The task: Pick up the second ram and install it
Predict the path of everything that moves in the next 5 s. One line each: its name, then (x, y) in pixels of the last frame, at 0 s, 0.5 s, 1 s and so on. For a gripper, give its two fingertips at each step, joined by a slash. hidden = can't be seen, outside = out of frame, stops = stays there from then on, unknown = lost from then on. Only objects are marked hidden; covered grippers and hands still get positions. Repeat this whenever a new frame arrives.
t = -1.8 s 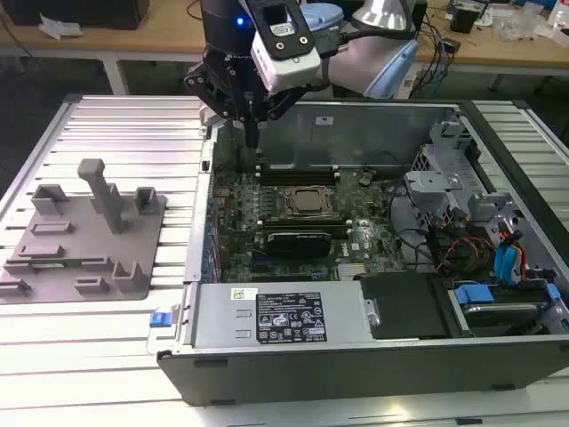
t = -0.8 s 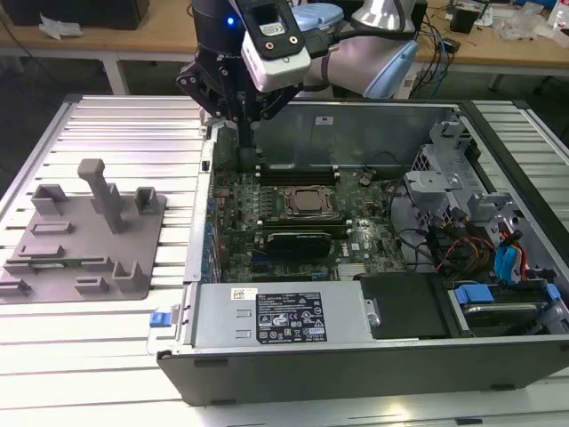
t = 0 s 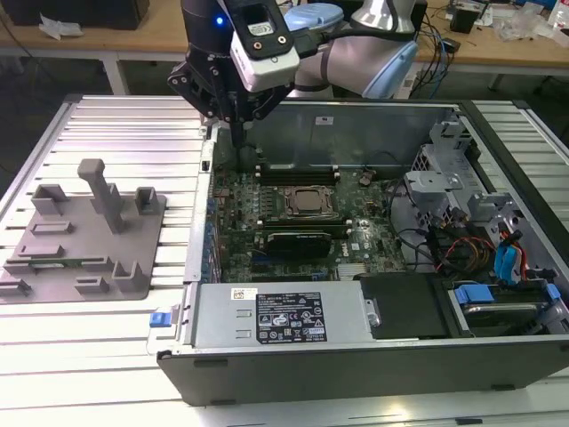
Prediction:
gripper: (237, 159)/(237, 159) (231, 159)/(231, 159) (222, 159)/(222, 159) (212, 159)/(212, 159) (207, 159)/(207, 159) (199, 159)/(199, 159) (186, 159)/(186, 159) (176, 159)/(176, 159) (163, 159)/(163, 159) (154, 160)/(154, 160) (145, 160)/(145, 160)

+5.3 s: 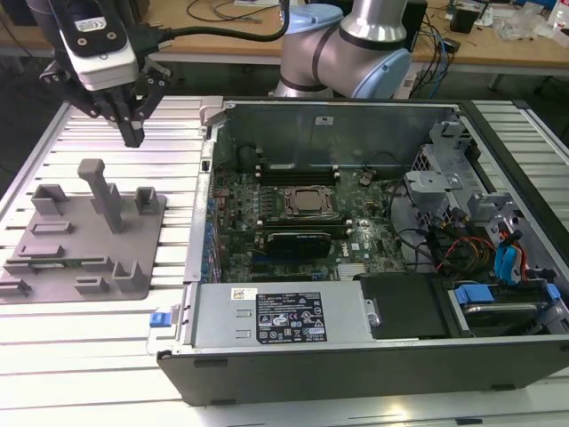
gripper: (139, 160)/(139, 160) (125, 160)/(125, 160) (110, 160)/(110, 160) (99, 160)/(99, 160) (88, 161)/(88, 161) (80, 162)/(80, 162) (71, 164)/(71, 164) (63, 169)/(63, 169) (58, 175)/(58, 175) (54, 183)/(54, 183) (50, 189)/(50, 189)

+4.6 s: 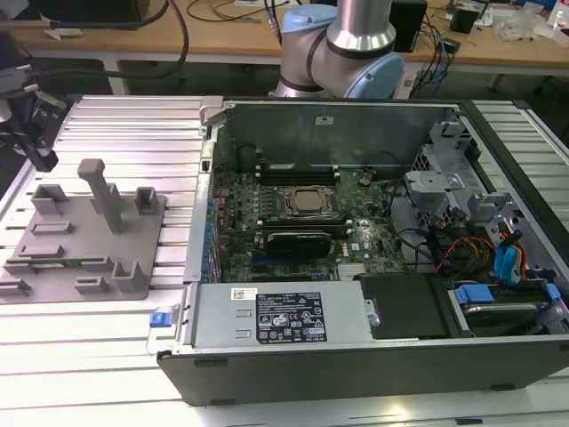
gripper: (54, 184)/(54, 184) (50, 190)/(50, 190) (46, 197)/(46, 197) (43, 204)/(43, 204) (42, 204)/(42, 204) stops

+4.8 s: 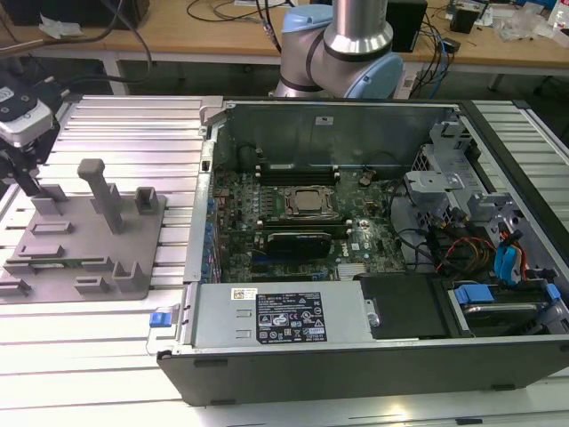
gripper: (38, 206)/(38, 206) (38, 207)/(38, 207) (37, 208)/(37, 208) (37, 209)/(37, 209) (36, 211)/(36, 211) (36, 212)/(36, 212) (36, 213)/(36, 213) (37, 216)/(37, 216) (39, 219)/(39, 219) stops

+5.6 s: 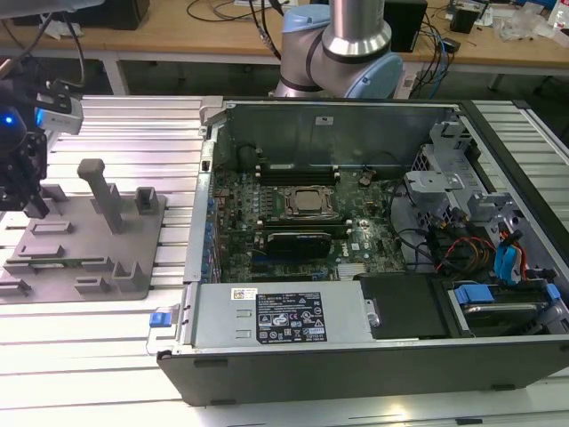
gripper: (43, 228)/(43, 228) (44, 231)/(44, 231) (45, 238)/(45, 238) (46, 248)/(46, 248) (47, 256)/(47, 256) (46, 262)/(46, 262) (46, 265)/(46, 265) (46, 266)/(46, 266) (49, 261)/(44, 272) (49, 263)/(45, 274) (51, 266)/(48, 277)

